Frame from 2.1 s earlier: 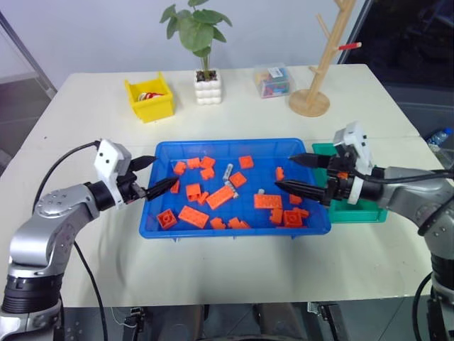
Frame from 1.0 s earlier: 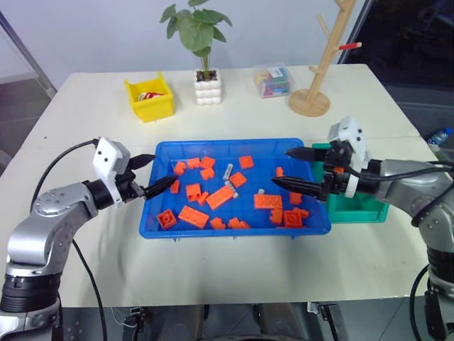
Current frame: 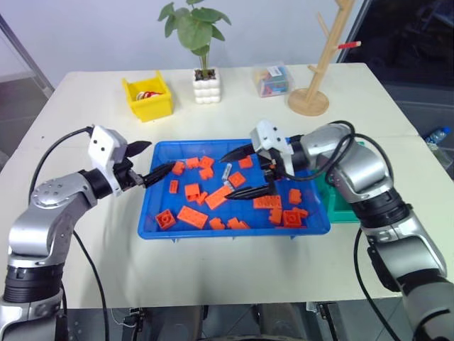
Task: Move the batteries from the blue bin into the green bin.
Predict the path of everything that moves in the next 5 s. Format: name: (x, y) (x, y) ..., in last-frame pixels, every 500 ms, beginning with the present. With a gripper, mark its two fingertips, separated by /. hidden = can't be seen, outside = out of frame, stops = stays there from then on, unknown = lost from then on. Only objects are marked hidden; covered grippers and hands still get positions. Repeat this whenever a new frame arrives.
grey battery: (231, 189) (229, 189) (227, 189) (226, 188) (229, 186) (230, 186) (230, 186) (230, 186) (230, 186) (230, 186) (232, 179)
right gripper: (220, 160)/(224, 197) (216, 167)/(223, 201) (216, 175)/(224, 206) (214, 184)/(218, 201) (211, 181)/(215, 199) (227, 180)/(233, 204) (238, 183)/(241, 206) (237, 184)/(238, 206) (235, 186)/(235, 205) (232, 183)/(230, 196) (232, 175)/(229, 182)

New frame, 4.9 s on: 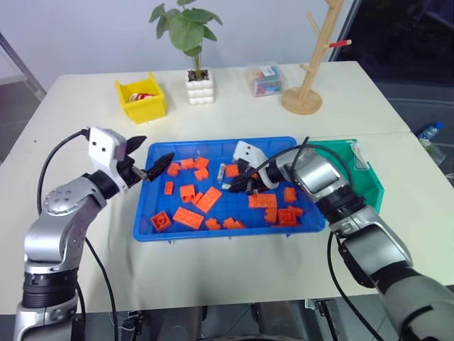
grey battery: (230, 187) (257, 164) (312, 163) (336, 178) (342, 182) hidden (346, 182) (345, 181) (345, 181) hidden (347, 182)
grey battery: (221, 171) (222, 171) (222, 171) (222, 171) (220, 171) (220, 171) (221, 171) (220, 171) (219, 170) (264, 123) (345, 146)
left gripper: (148, 137)/(175, 153) (172, 141)/(192, 165) (191, 139)/(205, 166) (197, 138)/(208, 166) (178, 141)/(193, 168) (163, 152)/(182, 177) (162, 156)/(182, 180) (162, 153)/(182, 178) (162, 153)/(182, 177) (193, 141)/(209, 168) (214, 139)/(225, 167)
right gripper: (231, 183)/(228, 190) (257, 160)/(254, 167) (312, 159)/(307, 167) (348, 158)/(331, 174) (311, 115)/(291, 139) (237, 148)/(228, 175) (219, 157)/(211, 181) (221, 161)/(215, 183) (220, 162)/(214, 178) (265, 114)/(255, 134) (350, 137)/(334, 156)

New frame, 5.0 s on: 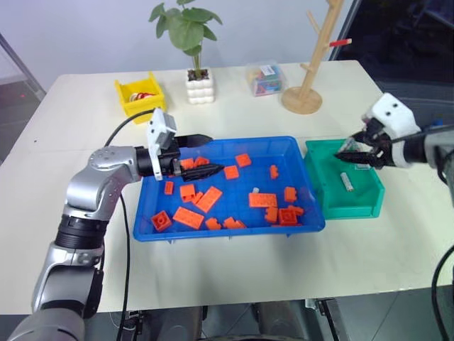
grey battery: (345, 146) (334, 184) (333, 185) hidden hidden hidden (331, 184) hidden hidden hidden hidden
long orange brick: (263, 200) (263, 200) (263, 200) (263, 200) (263, 200) (263, 196) (260, 175) (244, 183) (235, 188) stops
left gripper: (214, 139)/(225, 167) (203, 141)/(215, 166) (190, 126)/(202, 151) (201, 153)/(207, 183) (202, 151)/(210, 182) (202, 148)/(211, 177) (200, 143)/(210, 172) (194, 147)/(203, 177) (191, 151)/(200, 181) stops
right gripper: (350, 137)/(334, 156) (360, 151)/(336, 174) (326, 126)/(306, 153) (270, 171)/(259, 201) (262, 185)/(254, 215) (265, 185)/(258, 209) (265, 169)/(259, 184) (239, 171)/(232, 194) (238, 169)/(229, 195) (255, 173)/(245, 198) (257, 180)/(249, 205)

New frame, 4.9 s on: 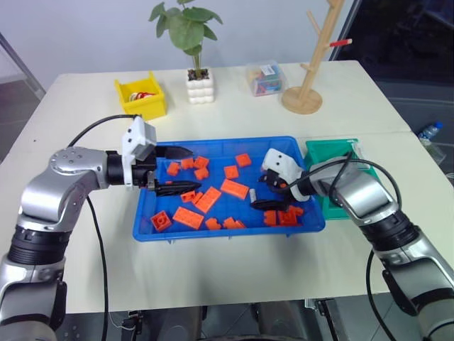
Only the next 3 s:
grey battery: (253, 197) (252, 197) (248, 197) (253, 175) (277, 171) (306, 173) (328, 174)
left gripper: (194, 152)/(201, 185) (194, 151)/(203, 183) (193, 149)/(203, 180) (195, 147)/(205, 179) (203, 140)/(213, 171) (213, 131)/(223, 161) (221, 124)/(231, 153)
right gripper: (258, 180)/(250, 205) (255, 179)/(246, 206) (254, 191)/(250, 203) (259, 173)/(256, 181) (289, 158)/(279, 170) (325, 147)/(307, 163) (354, 138)/(328, 158)

